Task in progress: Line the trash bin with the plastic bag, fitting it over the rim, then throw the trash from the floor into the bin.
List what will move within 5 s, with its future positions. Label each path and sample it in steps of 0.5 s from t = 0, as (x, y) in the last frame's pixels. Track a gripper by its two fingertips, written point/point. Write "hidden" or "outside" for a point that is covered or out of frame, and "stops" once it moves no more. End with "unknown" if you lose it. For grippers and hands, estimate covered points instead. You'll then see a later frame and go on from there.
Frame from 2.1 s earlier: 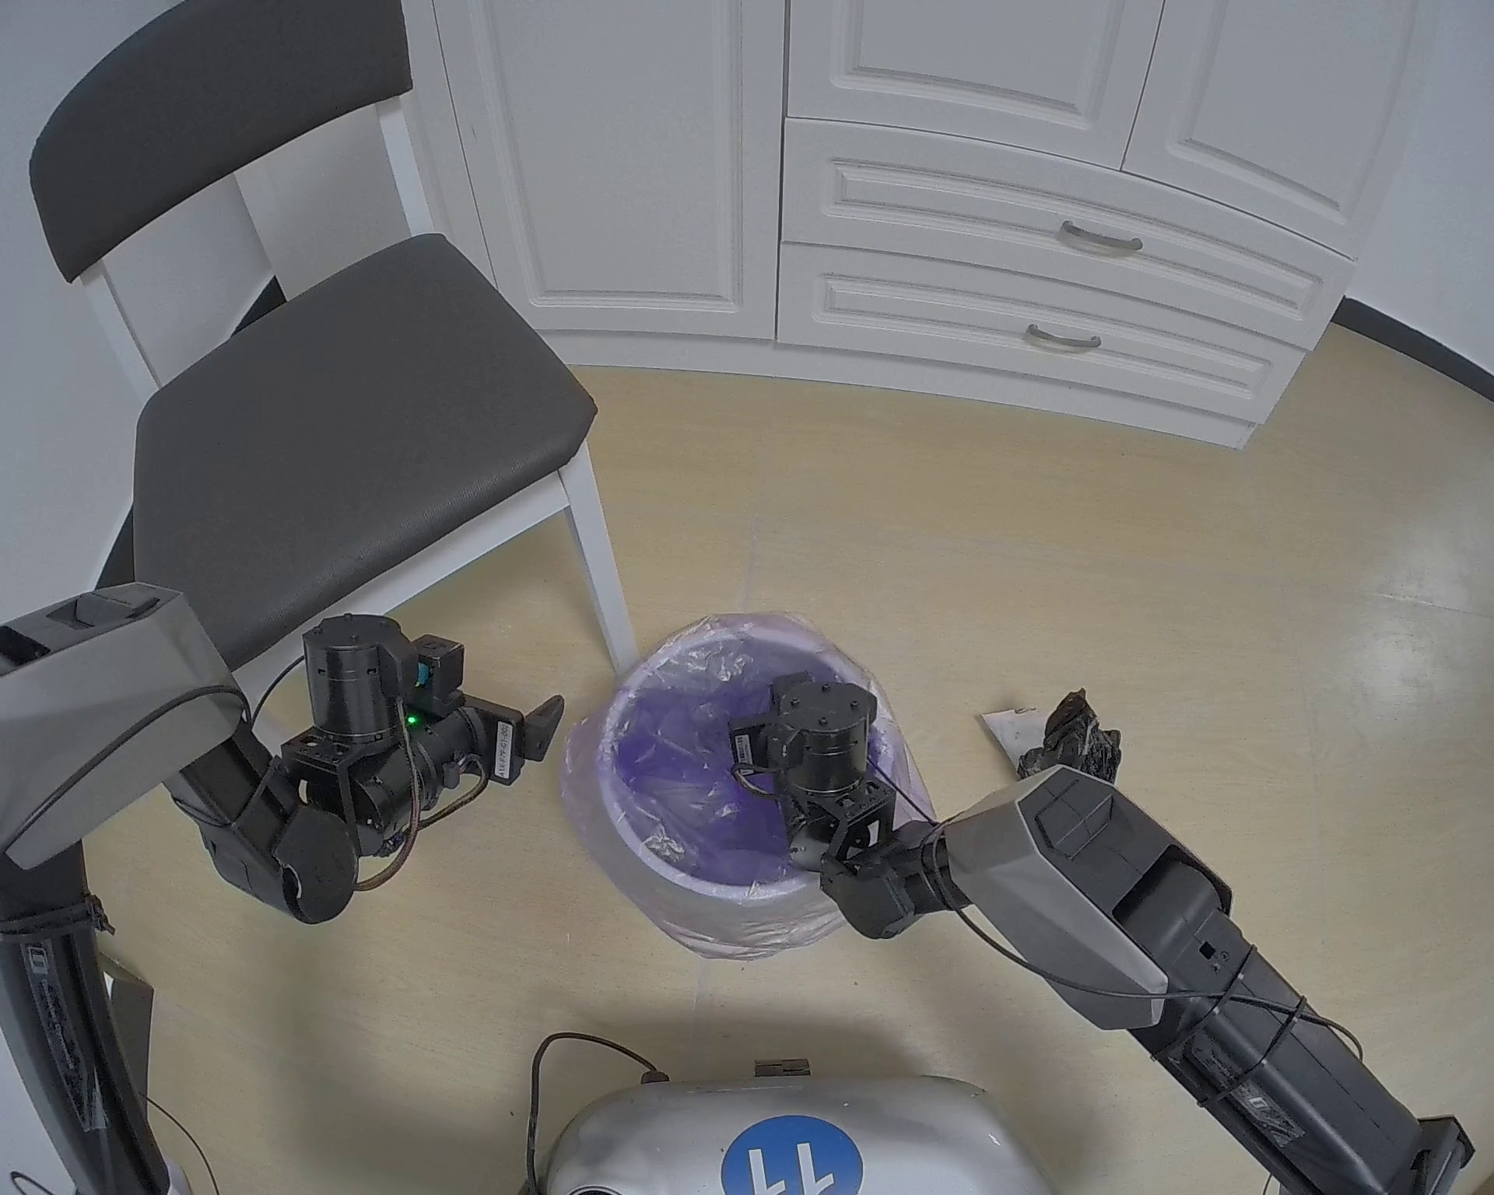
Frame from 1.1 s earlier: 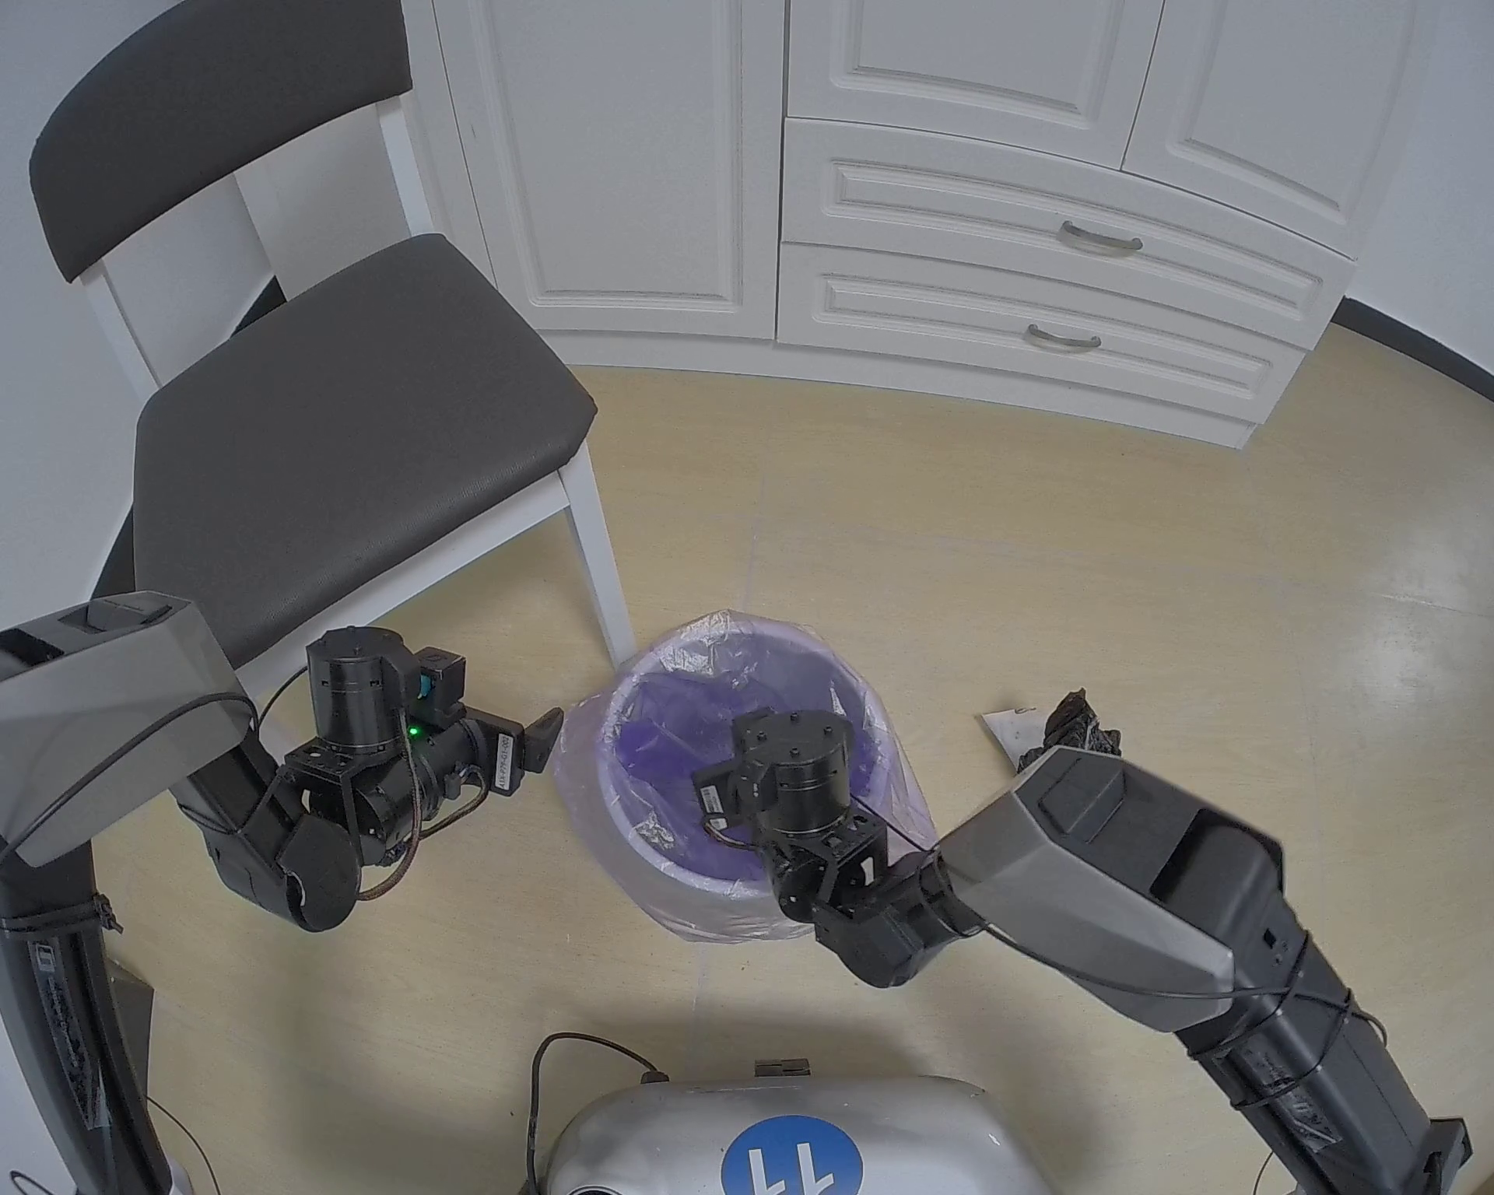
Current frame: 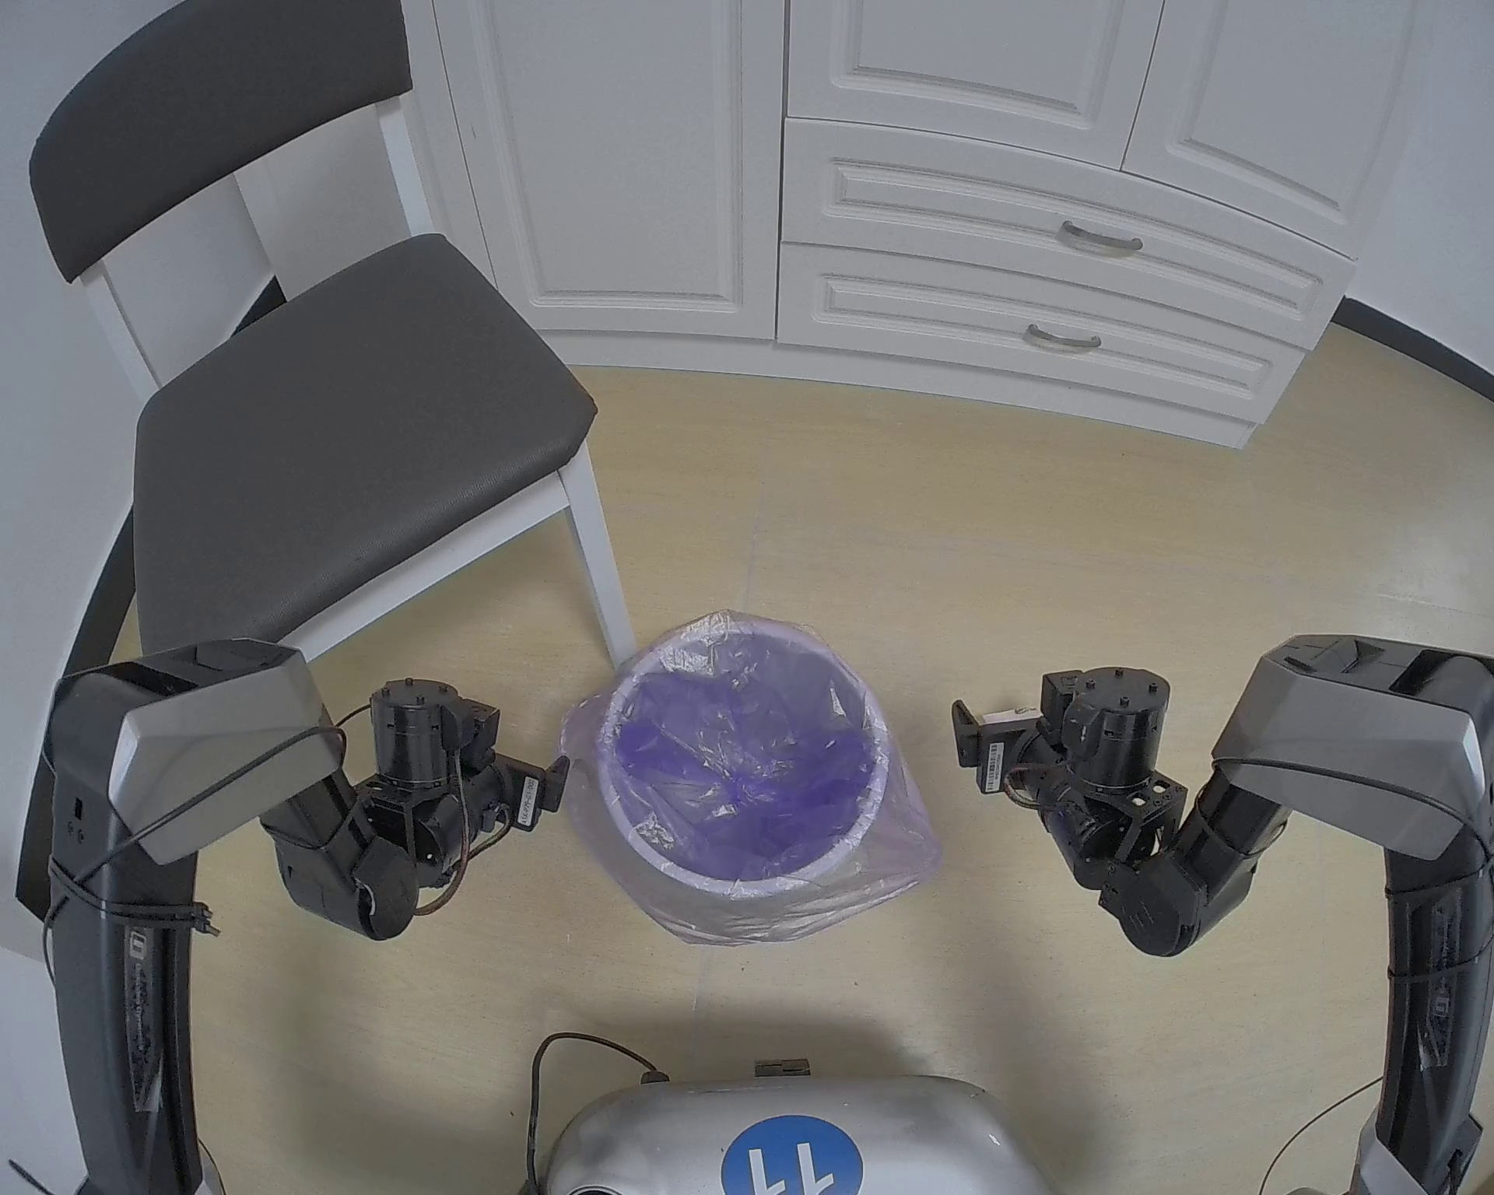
robot's left gripper: (462, 730)/(560, 762) (483, 771)/(575, 793) (482, 762)/(576, 783) (471, 768)/(567, 796) (496, 776)/(589, 806) (515, 742)/(604, 764) (500, 773)/(592, 795) (525, 773)/(619, 790) (504, 790)/(598, 807) (449, 808)/(547, 825) (405, 835)/(514, 867)
robot's right gripper: (964, 707)/(1069, 694) (940, 760)/(1039, 746) (898, 787)/(992, 786) (901, 815)/(993, 813) (914, 818)/(1007, 814) (900, 805)/(996, 801) (859, 821)/(951, 826) (852, 827)/(945, 832) (855, 838)/(949, 840) (901, 837)/(1000, 825) (1005, 795)/(1114, 756)

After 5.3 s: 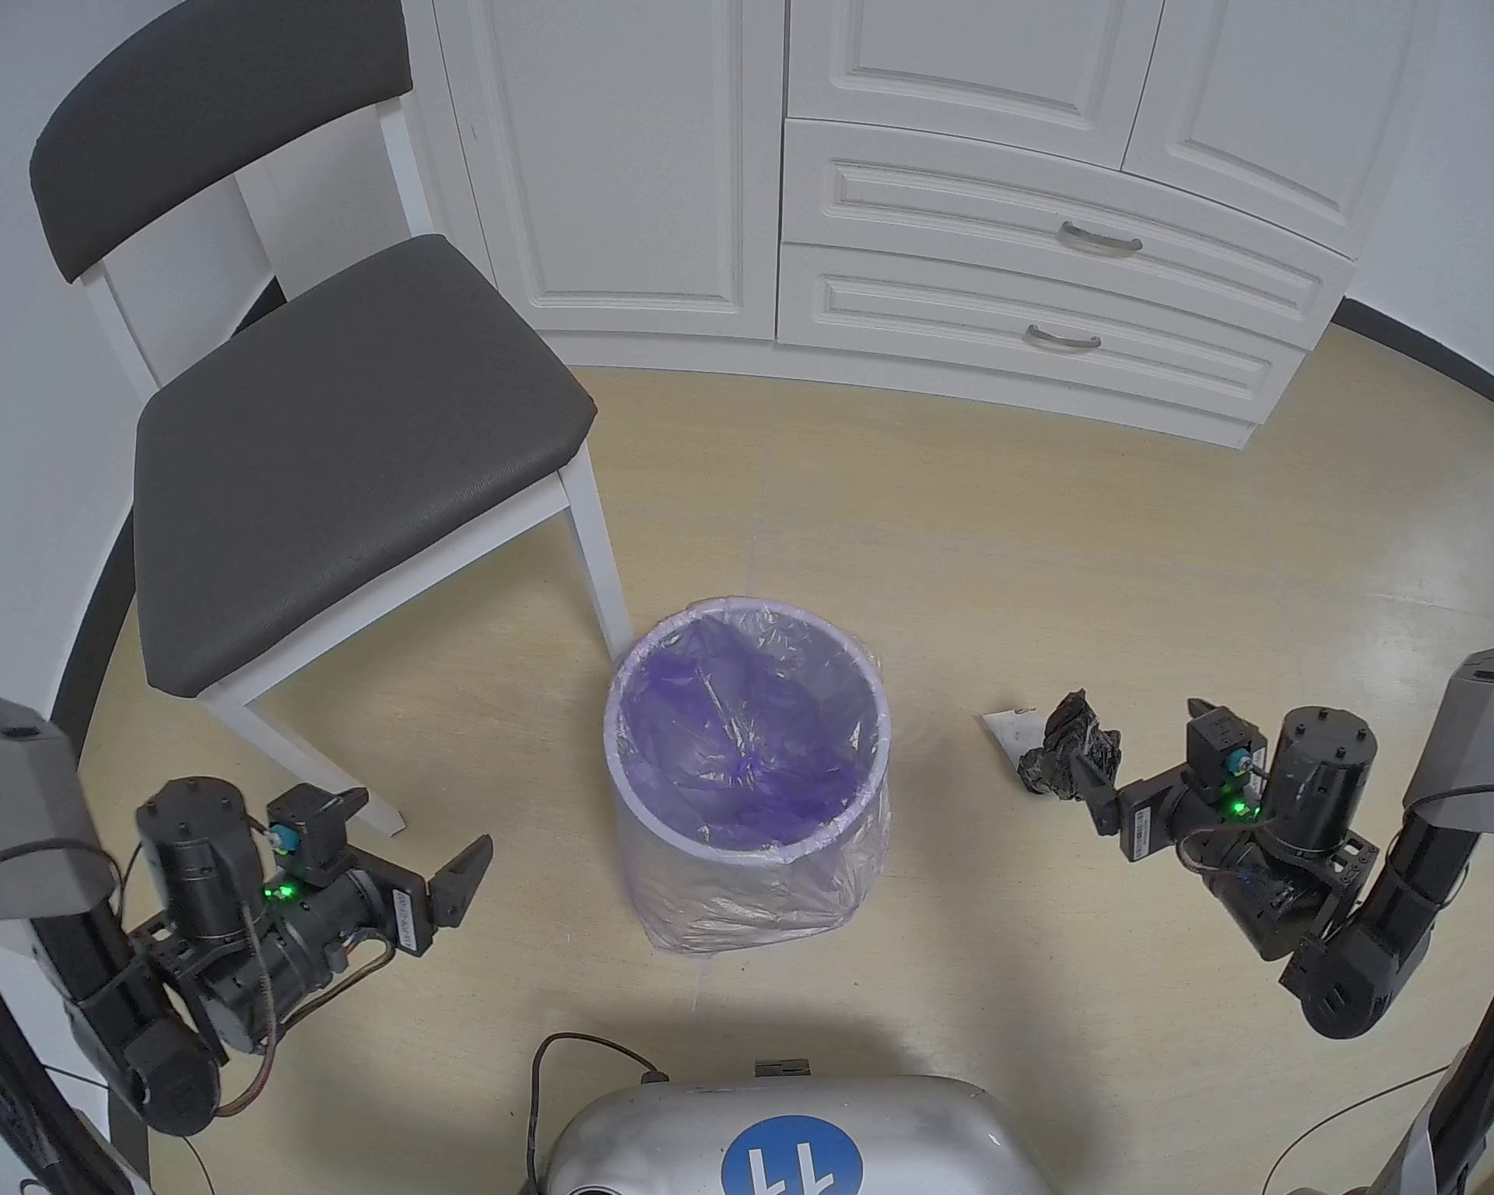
robot's left gripper: (364, 799)/(483, 843) (272, 712)/(402, 766) (163, 633)/(299, 657) (120, 591)/(254, 604) (111, 590)/(245, 605) (111, 589)/(245, 605) (107, 593)/(243, 613) (107, 594)/(242, 614) (108, 597)/(243, 618) stops
robot's right gripper: (1081, 756)/(1190, 708) (1175, 625)/(1289, 581) (1233, 606)/(1343, 569) (1231, 657)/(1337, 626) (1188, 703)/(1283, 695) (1127, 679)/(1209, 686) (1074, 723)/(1152, 734) (1055, 717)/(1134, 731) (1050, 712)/(1125, 731) (1044, 727)/(1116, 747) (1041, 732)/(1113, 751)

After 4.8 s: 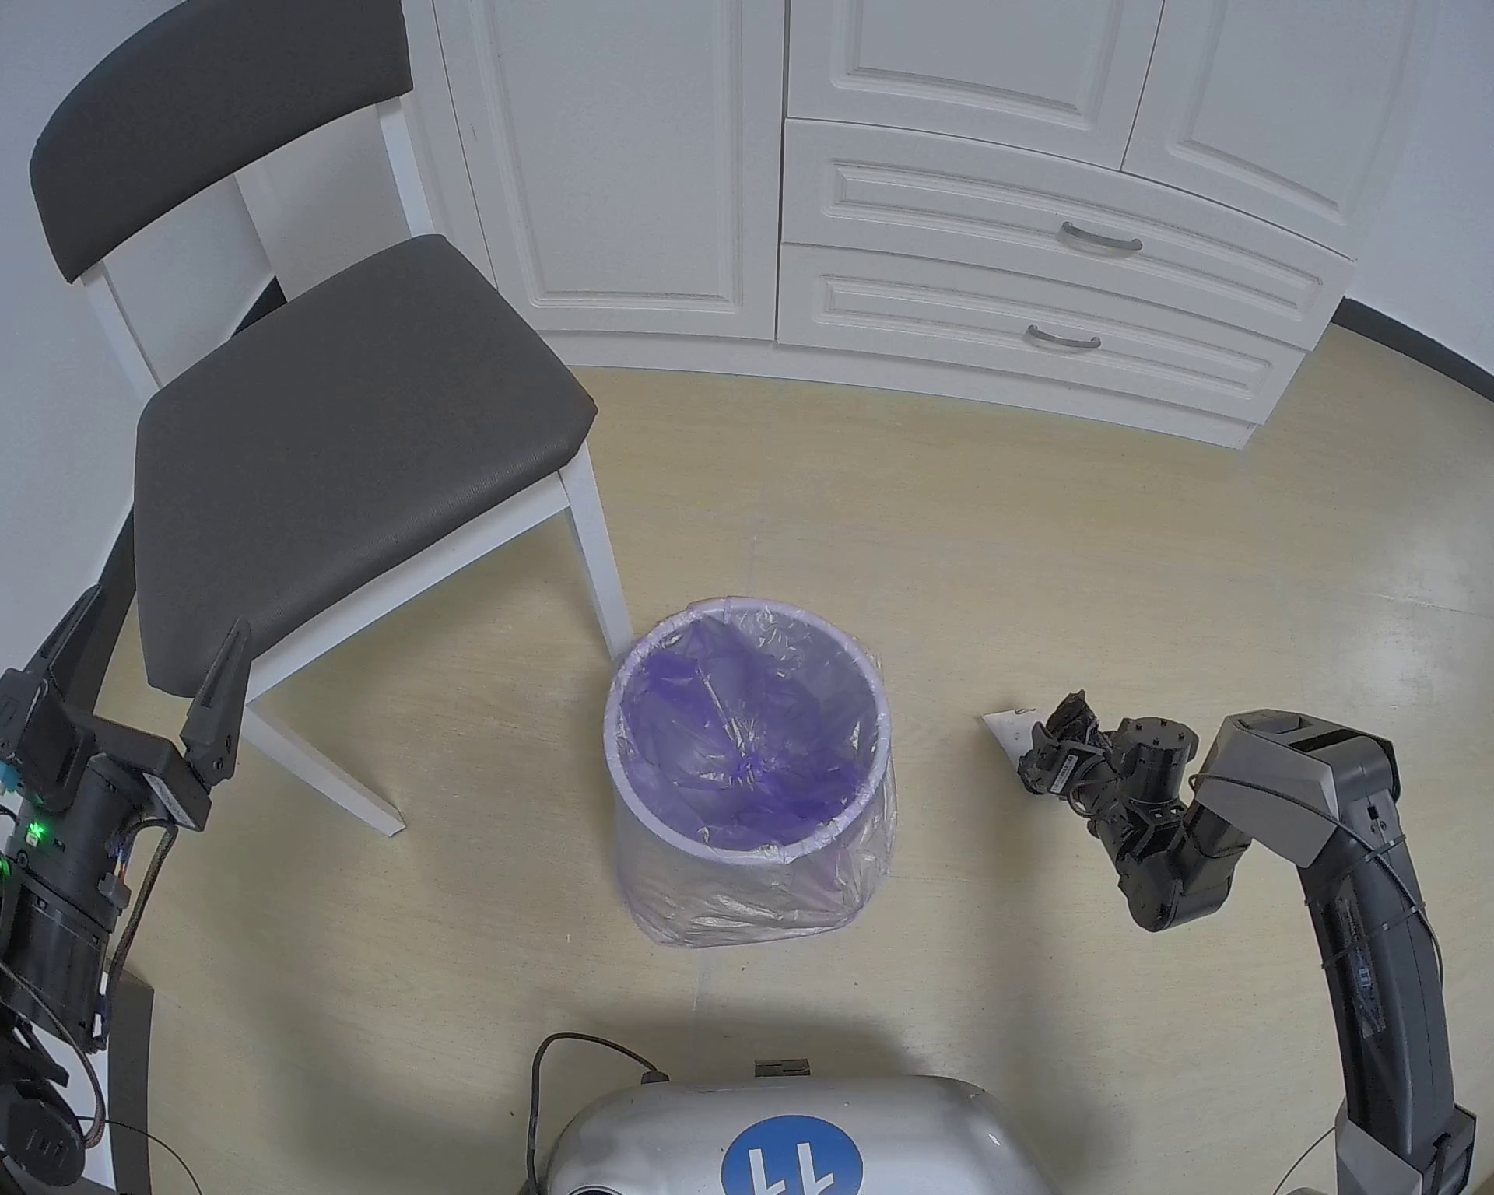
crumpled black plastic: (1071, 752) (1071, 752) (1068, 755) (1067, 754) (1069, 746) (1073, 731) (1111, 683) (1074, 615) (1015, 543) (903, 539) (850, 619)
white paper napkin: (1027, 740) (1027, 740) (1025, 740) (1025, 740) (1029, 731) (1033, 713) (1064, 672) (1008, 605) (930, 533) (808, 549) (773, 642)
robot's left gripper: (101, 597)/(239, 627) (101, 599)/(239, 629) (102, 603)/(240, 633) (107, 610)/(245, 642) (120, 621)/(261, 663) (118, 622)/(260, 664) (108, 610)/(249, 649) (94, 595)/(234, 631) (88, 592)/(230, 631) (95, 591)/(241, 637) (115, 596)/(262, 647)
robot's right gripper: (1042, 729)/(1114, 749) (1041, 733)/(1113, 753) (1070, 740)/(1086, 745) (1076, 742)/(1080, 743) (1076, 728)/(1081, 729) (1077, 720)/(1081, 721) (1114, 669)/(1119, 669) (1148, 576)/(1154, 575) (1078, 511)/(1085, 509) (906, 519)/(915, 516) (850, 585)/(859, 586)

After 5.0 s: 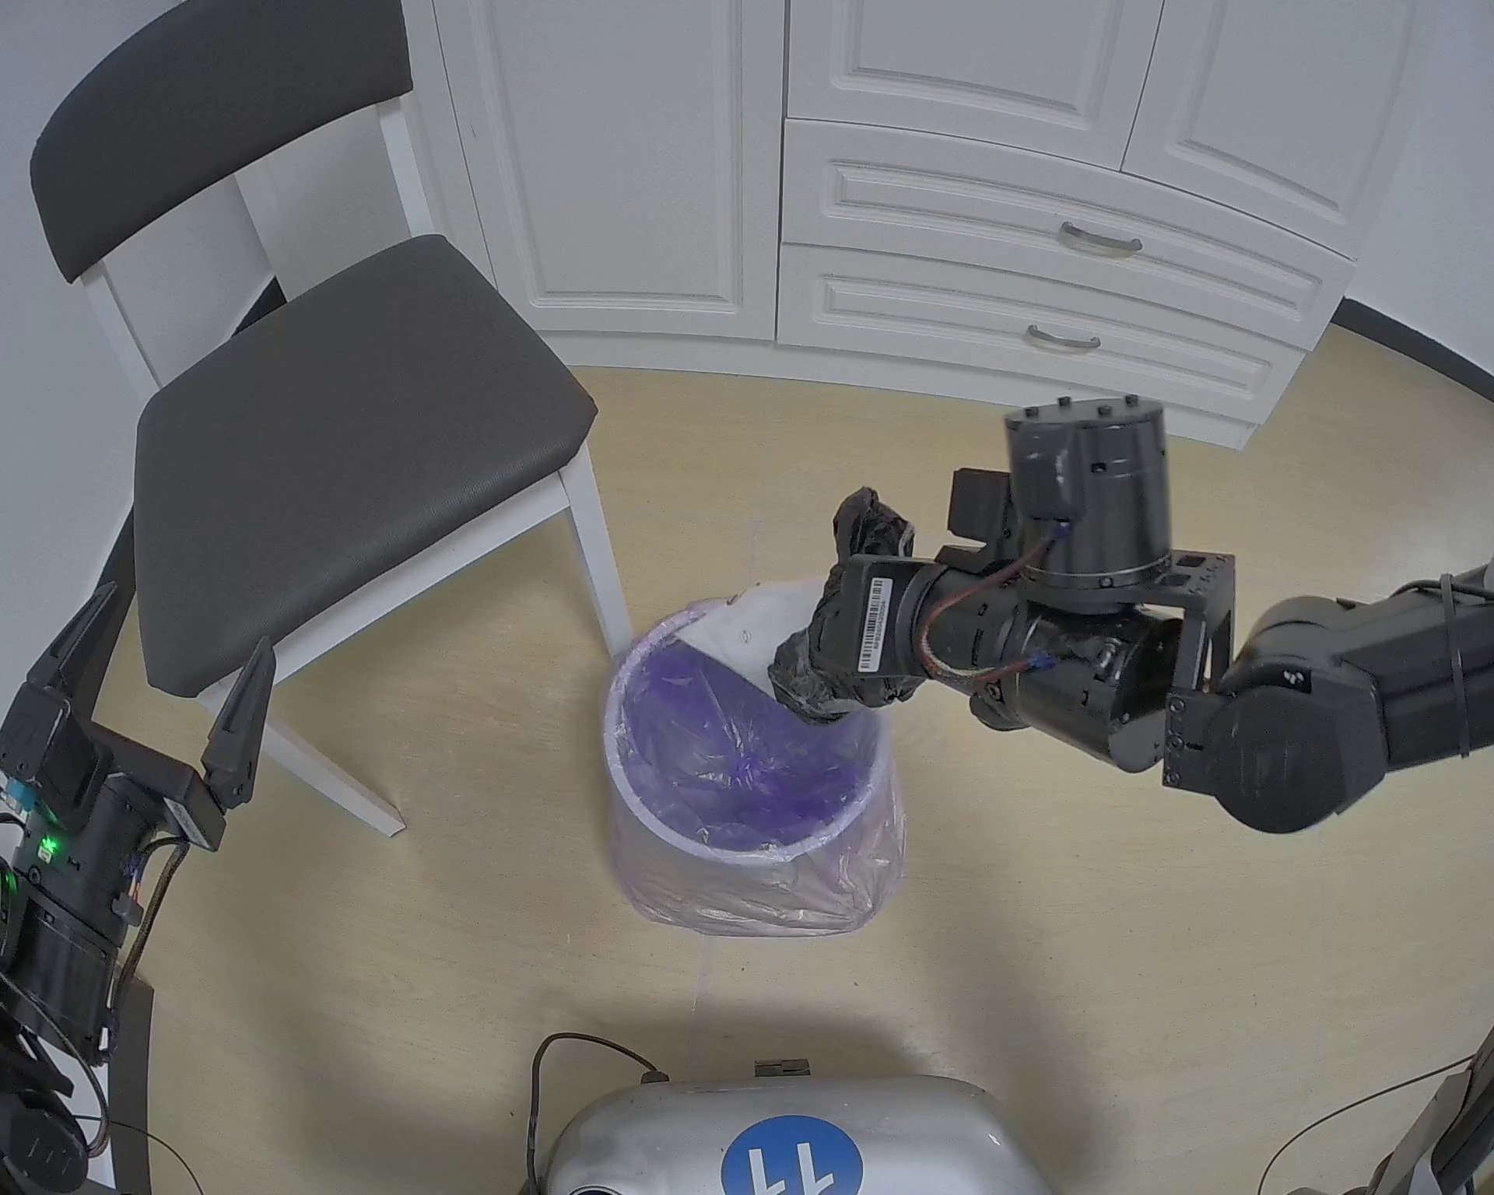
crumpled black plastic: (850, 619) (815, 660) (793, 719) (781, 760) (773, 787) (773, 789) (775, 759) (782, 779) (775, 783) stops
white paper napkin: (773, 642) (754, 670) (736, 724) (728, 763) (724, 791) (724, 789) (731, 744) (749, 787) (725, 777) stops
robot's left gripper: (115, 596)/(262, 647) (110, 593)/(257, 649) (99, 588)/(248, 646) (96, 585)/(245, 641) (91, 581)/(240, 637) (88, 578)/(236, 634) stops
robot's right gripper: (850, 585)/(859, 586) (818, 618)/(825, 620) (798, 681)/(805, 682) (777, 724)/(783, 725) (771, 755)/(777, 756) (776, 750)/(782, 752) (780, 719)/(786, 720) (762, 770)/(769, 771) (749, 736)/(755, 737) (735, 748)/(772, 754) (697, 739)/(807, 756)

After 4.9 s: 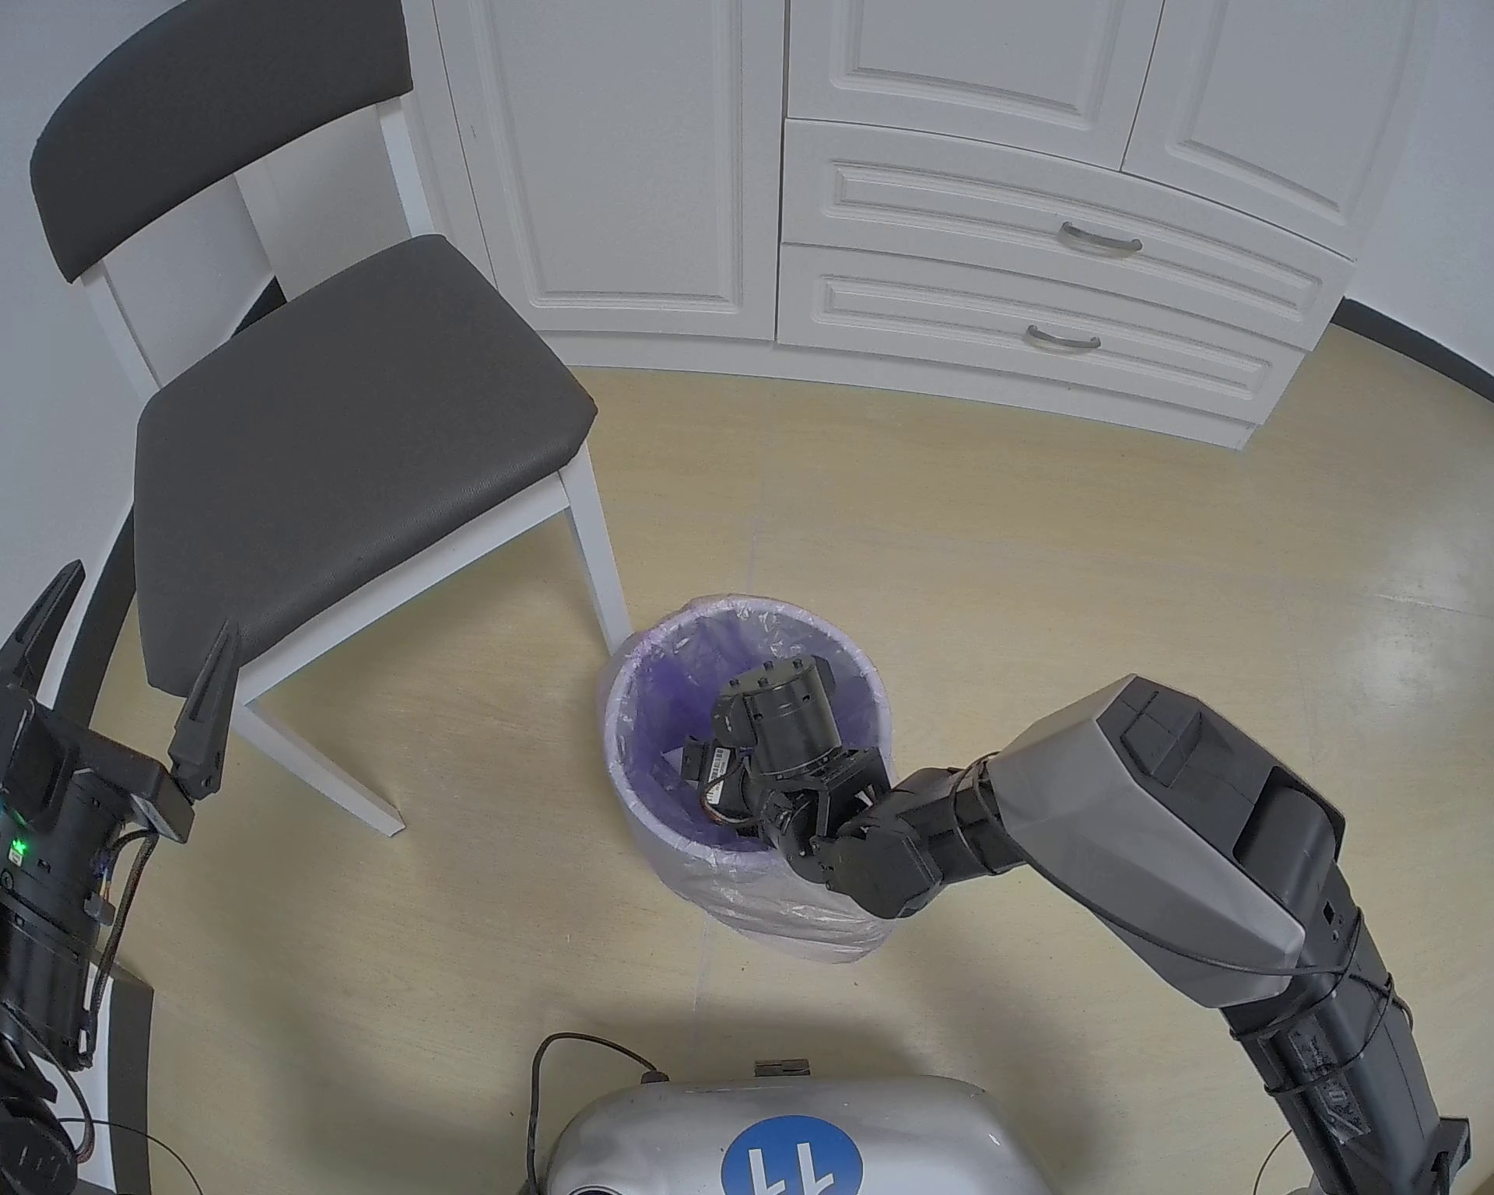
robot's left gripper: (80, 574)/(228, 627) (80, 574)/(228, 628) (82, 581)/(230, 635) (80, 578)/(228, 629) (55, 542)/(186, 555) (67, 559)/(179, 544) (26, 560)/(128, 539) outside/(64, 573) outside/(50, 678) outside outside
robot's right gripper: (697, 742)/(807, 759) (744, 748)/(861, 743) (918, 635)/(1037, 603) (1148, 562)/(1251, 532) (1317, 569)/(1407, 576) (1383, 583)/(1462, 608) (1449, 635)/outside outside outside outside outside

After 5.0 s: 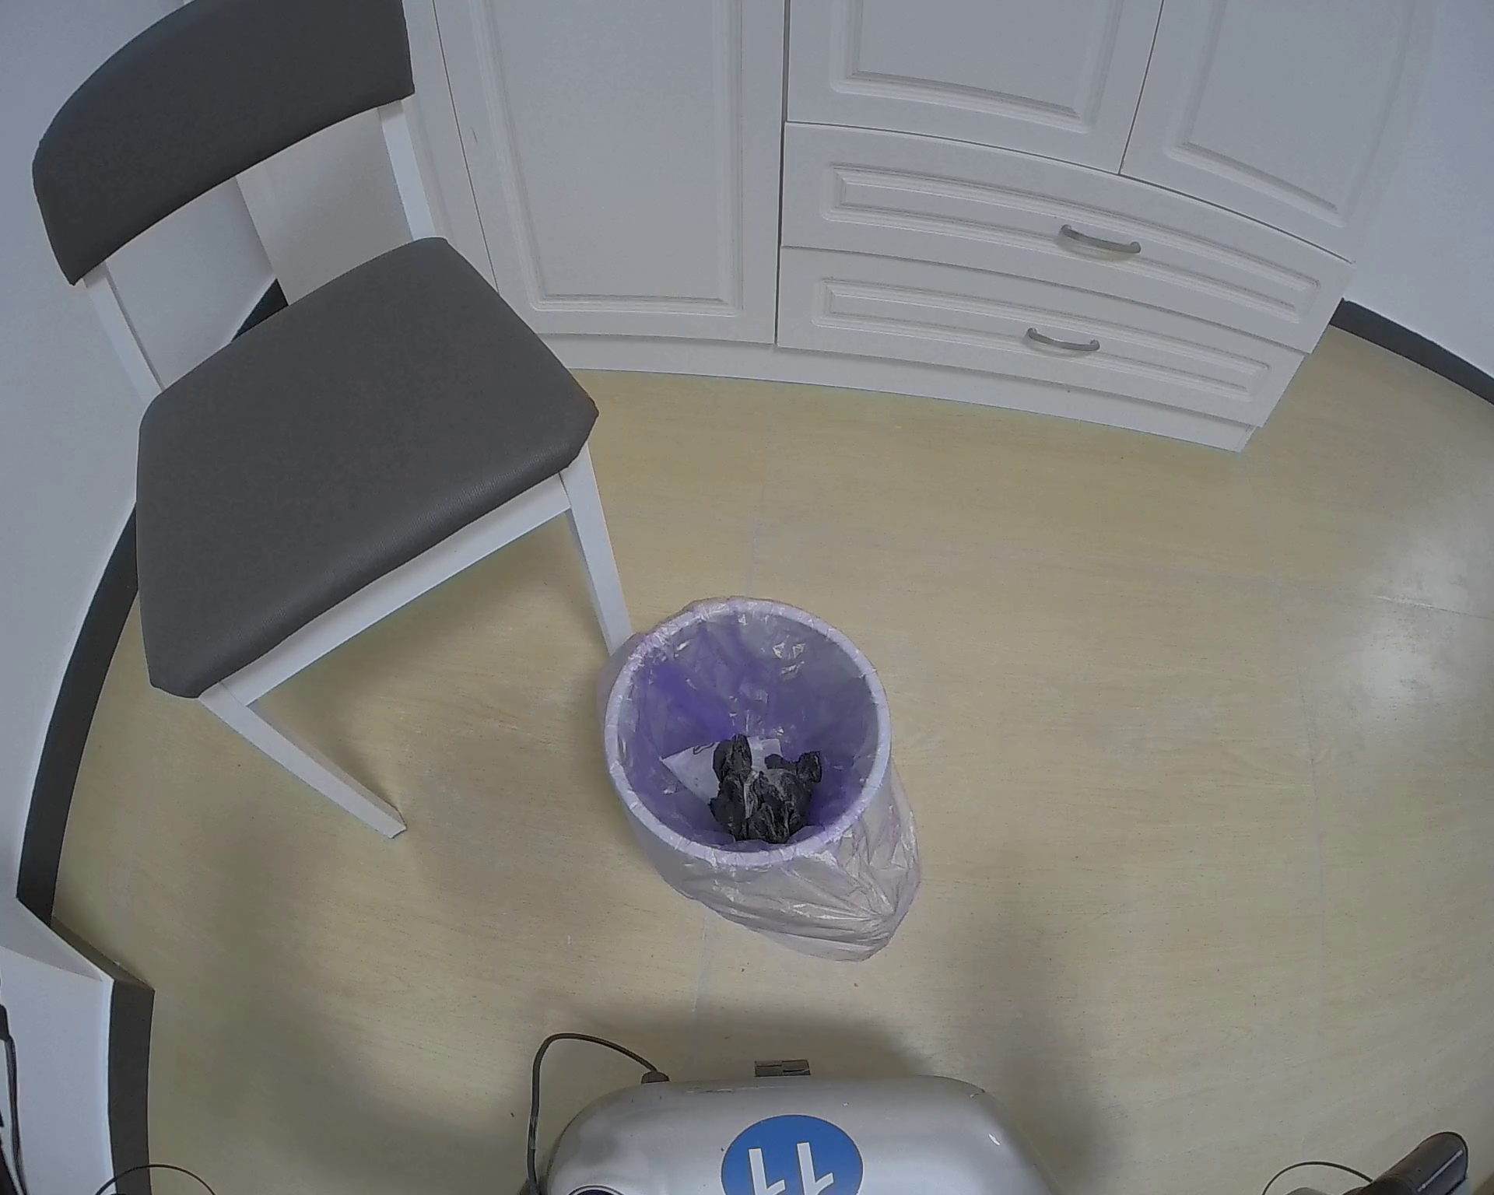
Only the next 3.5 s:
robot's left gripper: outside outside outside (3, 967)/(100, 998) (21, 982)/(122, 1016) (31, 984)/(133, 1024) (45, 992)/(142, 1030) (70, 1007)/(177, 1061)
robot's right gripper: outside outside outside (1460, 947)/outside (1432, 975)/outside (1387, 1022)/(1469, 965) stops

